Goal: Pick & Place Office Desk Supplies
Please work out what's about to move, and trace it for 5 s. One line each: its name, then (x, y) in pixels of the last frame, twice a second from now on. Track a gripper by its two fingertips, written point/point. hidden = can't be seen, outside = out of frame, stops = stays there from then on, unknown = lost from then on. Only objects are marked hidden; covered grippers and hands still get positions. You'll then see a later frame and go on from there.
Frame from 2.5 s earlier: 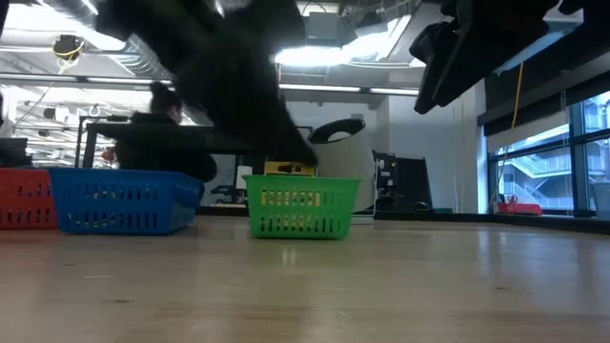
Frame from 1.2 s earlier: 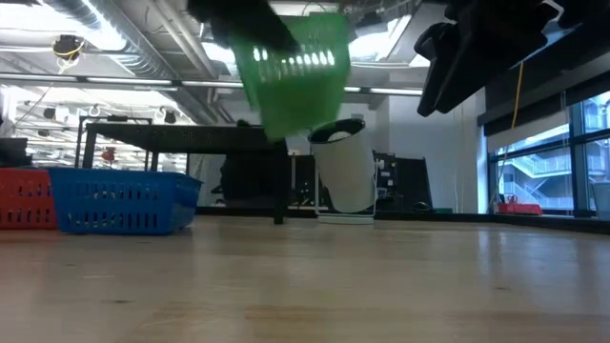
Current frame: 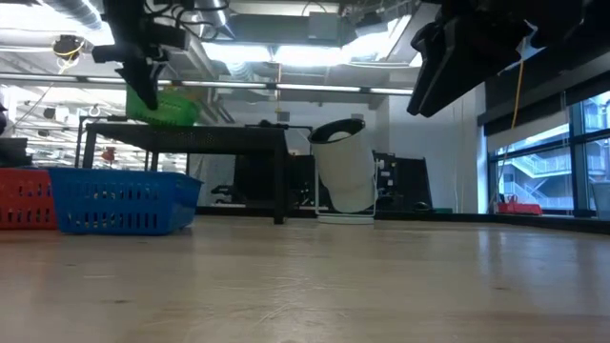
green plastic basket: (162, 105) (153, 107) (147, 109) stops
blue plastic basket: (125, 201) (125, 201) (125, 201) (125, 201) (125, 201) (125, 201) (125, 201) (125, 201) (125, 201) (128, 201) (146, 180)
robot's left gripper: (155, 109)/(155, 109) (140, 114)/(140, 114) (139, 111)/(137, 113) (140, 112)/(137, 115) (158, 88)/(157, 89) (219, 49)/(218, 38) (145, 98)/(126, 85) (125, 155)/(104, 158) (133, 175)/(112, 179) (105, 214)/(91, 218) (102, 209)/(101, 209)

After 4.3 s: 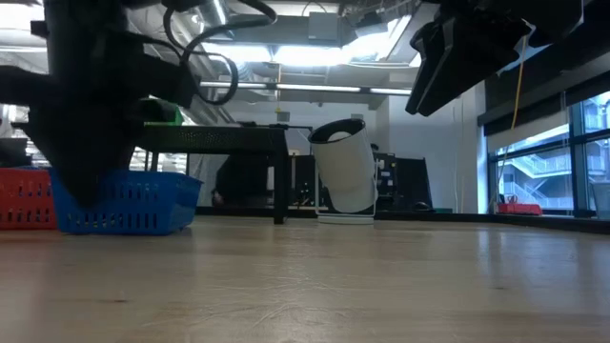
blue plastic basket: (125, 201) (133, 201) (166, 149) (214, 58) (226, 69) (221, 98) (209, 109) (204, 110) stops
robot's left gripper: (113, 198)/(92, 204) (99, 216)/(98, 216) (130, 166)/(130, 166) (181, 54)/(181, 54) (213, 62)/(213, 62) (206, 108)/(206, 108) (196, 118)/(196, 118) (194, 117)/(192, 118) (196, 113)/(193, 116) (198, 100)/(195, 103) (189, 62)/(191, 57)

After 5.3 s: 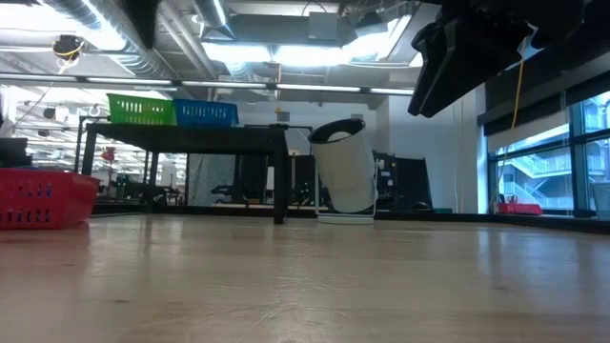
red plastic basket: (40, 198) (38, 199) (36, 200) (54, 186) (141, 117) (241, 56) (277, 73) (269, 100) (263, 108) (263, 112) (263, 112)
robot's left gripper: (155, 48)/(156, 43) (7, 147)/outside outside (8, 208)/(8, 208) (115, 124)/(115, 124) (252, 49)/(252, 49) (282, 67)/(282, 67) (274, 107)/(274, 107) (266, 110)/(266, 110) (264, 109)/(264, 110) (265, 82)/(265, 84)
robot's right gripper: (424, 116)/(412, 114) (413, 107)/(401, 107) (409, 104)/(398, 104) (409, 104)/(398, 104) (421, 108)/(408, 110) (433, 86)/(421, 92) stops

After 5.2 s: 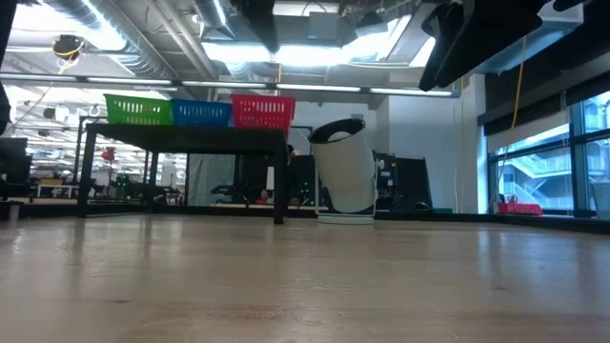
robot's left gripper: (272, 57)/(273, 57) (276, 38)/(279, 33) outside outside (156, 15)/outside (161, 44)/(154, 29) (166, 88)/(163, 76) (170, 97)/(170, 89) stops
robot's right gripper: (438, 86)/(424, 90) (443, 84)/(426, 90) (469, 65)/(449, 79) (512, 30)/(487, 52) (524, 47)/(500, 69) (529, 58)/(504, 79) (526, 61)/(502, 81) (505, 77)/(491, 91) (510, 95)/(495, 105) (496, 102)/(484, 112) (496, 105)/(483, 115)

